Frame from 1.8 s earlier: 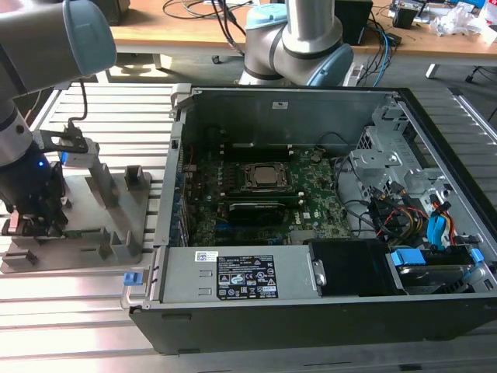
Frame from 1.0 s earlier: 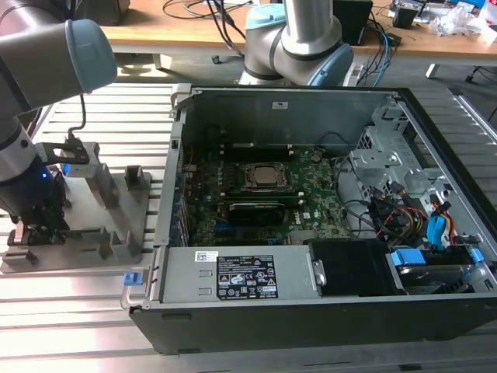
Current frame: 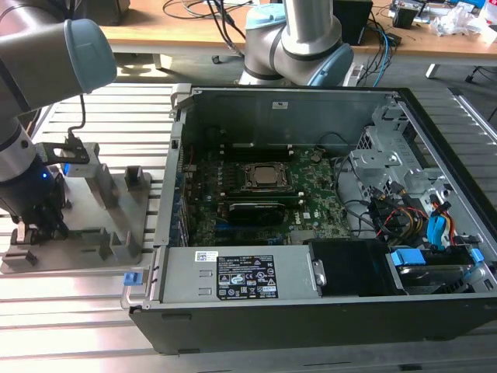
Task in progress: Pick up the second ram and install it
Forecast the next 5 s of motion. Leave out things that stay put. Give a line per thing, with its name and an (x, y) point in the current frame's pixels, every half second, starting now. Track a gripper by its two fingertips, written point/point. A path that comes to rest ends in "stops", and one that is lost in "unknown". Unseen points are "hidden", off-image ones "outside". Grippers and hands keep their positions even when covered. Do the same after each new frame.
green RAM stick: (59, 236) (59, 236) (58, 235) (57, 233) (55, 230) (54, 228) (50, 225) (47, 221) (44, 218) (42, 214) (39, 211)
gripper: (64, 243)/(63, 245) (64, 243)/(63, 245) (64, 242)/(63, 244) (63, 240)/(62, 242) (60, 237)/(60, 239) (59, 236)/(59, 238) (56, 232)/(56, 234) (54, 229)/(53, 231) (51, 226)/(51, 228) (48, 222)/(48, 224) (47, 220)/(46, 222)

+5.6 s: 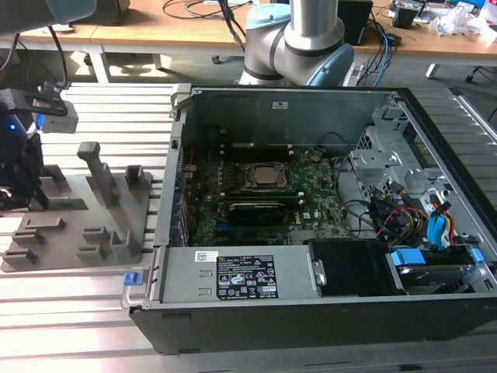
green RAM stick: (36, 206) (33, 202) (30, 197) (27, 193) (24, 189) (20, 183) (15, 177) (9, 170) (6, 163) (5, 155) (4, 148)
gripper: (44, 217)/(43, 219) (42, 214)/(42, 216) (39, 210)/(39, 212) (35, 204)/(34, 206) (31, 199)/(30, 201) (28, 195)/(27, 197) (24, 190)/(23, 192) (18, 182)/(17, 184) (7, 167)/(6, 169) outside (1, 157)/outside

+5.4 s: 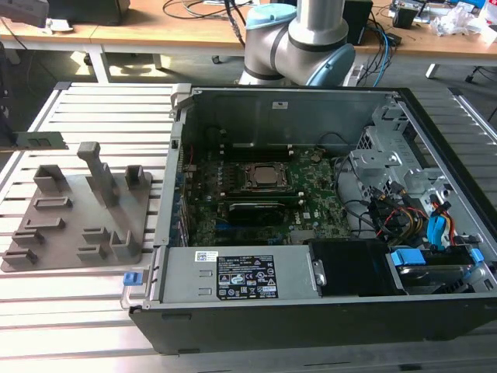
green RAM stick: (3, 142) (36, 141) (70, 141) (93, 141) (116, 141) (136, 141) (157, 141) (179, 141) (204, 141) (235, 141) (271, 141)
gripper: (13, 157)/(12, 159) (46, 156)/(45, 158) (76, 155)/(76, 158) (99, 155)/(98, 157) (125, 154)/(124, 156) (145, 154)/(144, 156) (164, 153)/(164, 155) (183, 153)/(182, 155) (203, 152)/(203, 154) (227, 151)/(227, 154) (265, 150)/(265, 152)

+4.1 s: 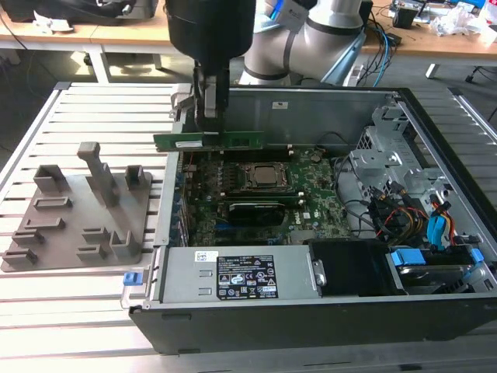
green RAM stick: (209, 141) (241, 141) (280, 141) (303, 141) (307, 141) (302, 137) (299, 136) (297, 135) (295, 135) (293, 137) (292, 139)
gripper: (207, 152)/(207, 154) (234, 151)/(234, 153) (272, 149)/(272, 152) (305, 148)/(305, 150) (305, 148)/(306, 150) (300, 144)/(300, 146) (297, 143)/(298, 145) (295, 140)/(295, 142) (293, 142)/(294, 144) (292, 145)/(292, 146) (291, 145)/(291, 147)

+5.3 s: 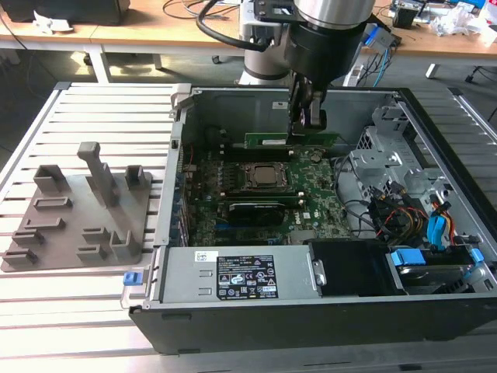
green RAM stick: (291, 141) (290, 144) (288, 140) (287, 139) (287, 139) (287, 139) (286, 144) (284, 147) (283, 150) stops
gripper: (290, 147)/(290, 149) (289, 150)/(290, 152) (287, 145)/(287, 147) (287, 145)/(287, 147) (287, 144)/(287, 146) (287, 145)/(287, 146) (286, 149)/(286, 151) (285, 153)/(285, 155) stops

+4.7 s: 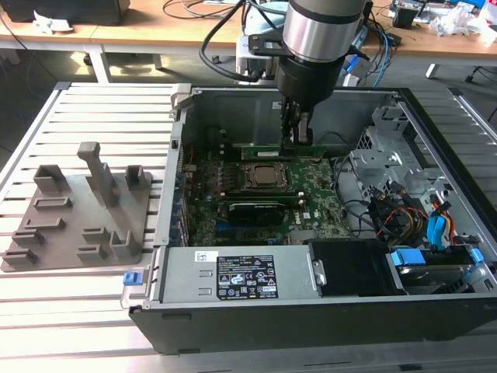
green RAM stick: (283, 153) (281, 149) (280, 146) (280, 149) (278, 153) (276, 158) (274, 164) (272, 168) (270, 172) (268, 177) (266, 183)
gripper: (283, 158)/(283, 160) (282, 154)/(282, 156) (280, 151)/(280, 152) (280, 154)/(280, 156) (279, 159)/(279, 160) (276, 162)/(276, 164) (273, 170)/(273, 172) (273, 174)/(273, 176) (271, 177)/(271, 179) (267, 184)/(268, 186) (267, 190)/(267, 192)

